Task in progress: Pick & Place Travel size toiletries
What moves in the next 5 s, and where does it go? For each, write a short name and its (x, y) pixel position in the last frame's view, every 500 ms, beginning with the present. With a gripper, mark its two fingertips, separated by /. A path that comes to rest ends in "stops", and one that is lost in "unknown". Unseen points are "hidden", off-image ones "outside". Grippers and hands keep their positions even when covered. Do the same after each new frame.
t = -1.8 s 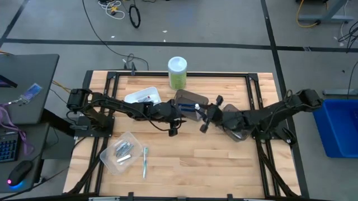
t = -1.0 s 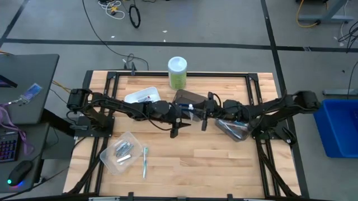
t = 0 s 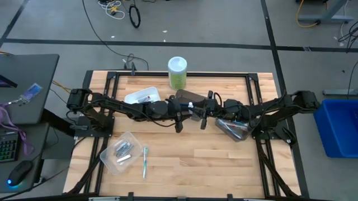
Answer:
small toothpaste tube: (191, 110) (190, 110) (190, 109) (188, 110) hidden hidden hidden hidden hidden (149, 103) (149, 103)
robot's left gripper: (190, 108)/(192, 113) (191, 110)/(192, 112) (191, 110)/(191, 111) (188, 111)/(188, 112) (157, 99)/(157, 99) (143, 97)/(144, 98) (141, 97)/(144, 100) (152, 119)/(155, 122) (149, 154)/(151, 157) (135, 168)/(138, 171) (133, 149)/(136, 152)
robot's right gripper: (188, 109)/(189, 105) (188, 109)/(189, 105) (188, 108)/(190, 103) (189, 108)/(192, 101) (190, 106)/(194, 99) (190, 108)/(192, 101) (189, 108)/(193, 101) (190, 108)/(192, 101) (190, 108)/(192, 102) (188, 113)/(190, 107) (188, 115)/(190, 110)

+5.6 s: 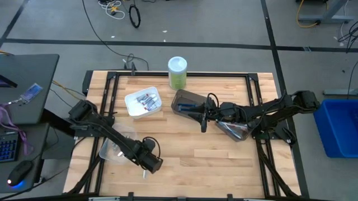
teal and white toothbrush: (145, 162) (144, 162) hidden hidden hidden hidden (201, 103) (203, 104) stops
robot's left gripper: (147, 159)/(151, 161) (141, 161)/(145, 163) (143, 164)/(146, 165) (154, 160)/(156, 161) (160, 131)/(161, 132) (185, 114)/(186, 115) (194, 104)/(194, 105) (194, 104)/(195, 106) (195, 109)/(196, 110) (197, 108)/(197, 110) (191, 107)/(192, 110)
robot's right gripper: (188, 114)/(189, 110) (188, 114)/(189, 109) (188, 114)/(189, 110) (188, 116)/(189, 111) (200, 121)/(201, 116) (206, 122)/(206, 117) (200, 109)/(202, 103) (194, 109)/(197, 102) (196, 105)/(197, 102) stops

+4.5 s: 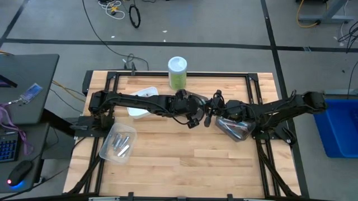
teal and white toothbrush: (204, 105) (203, 105) (206, 110) (212, 114) hidden hidden (233, 125) stops
robot's left gripper: (197, 108)/(197, 110) (191, 107)/(192, 110) (163, 97)/(164, 99) (166, 114)/(166, 116) (170, 119)/(170, 120) (170, 119)/(170, 120) (170, 119)/(170, 120) (154, 104)/(154, 106) (129, 93)/(130, 95) (130, 97)/(131, 98) (137, 103)/(137, 104)
robot's right gripper: (196, 103)/(196, 102) (197, 103)/(197, 102) (200, 108)/(200, 107) (202, 113)/(203, 112) (228, 120)/(229, 119) (232, 124)/(233, 122) (222, 120)/(224, 117) (212, 117)/(212, 113) (225, 114)/(224, 110) (237, 112)/(237, 109) (231, 117)/(231, 114)

